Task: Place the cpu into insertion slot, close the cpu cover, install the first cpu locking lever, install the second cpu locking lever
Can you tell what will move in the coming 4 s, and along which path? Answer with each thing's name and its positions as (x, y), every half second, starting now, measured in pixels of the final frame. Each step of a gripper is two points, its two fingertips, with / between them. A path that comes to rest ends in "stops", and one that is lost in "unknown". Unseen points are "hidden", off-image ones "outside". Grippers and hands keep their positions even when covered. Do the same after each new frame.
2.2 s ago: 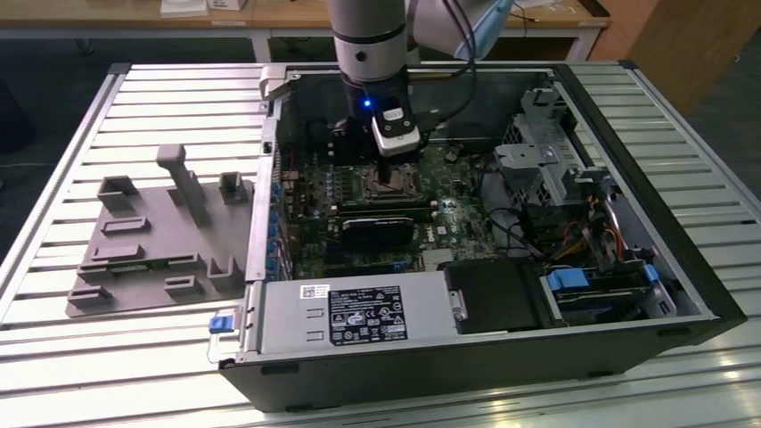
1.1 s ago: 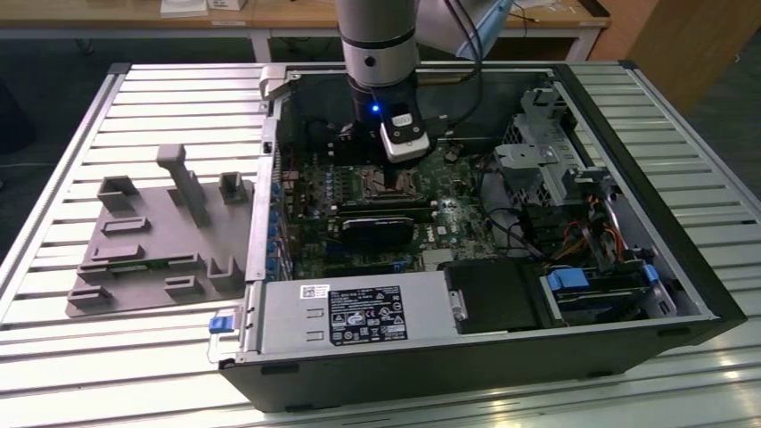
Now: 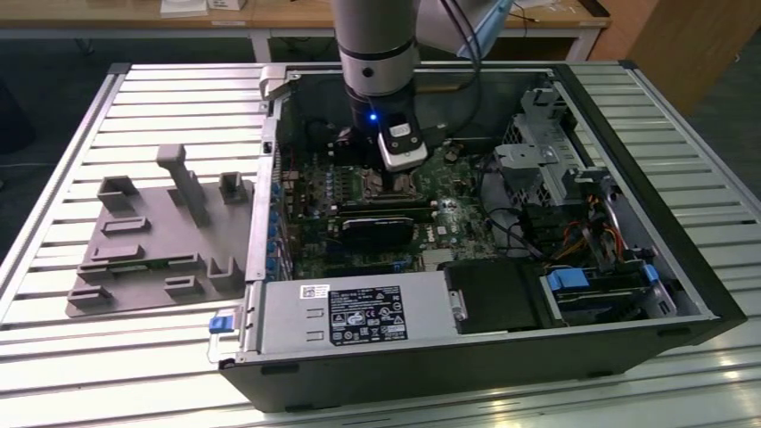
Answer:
gripper: (389, 190)/(389, 190) (386, 192)/(386, 192) (384, 193)/(384, 193) (383, 193)/(383, 193) (381, 194)/(381, 194) (380, 196)/(380, 195) stops

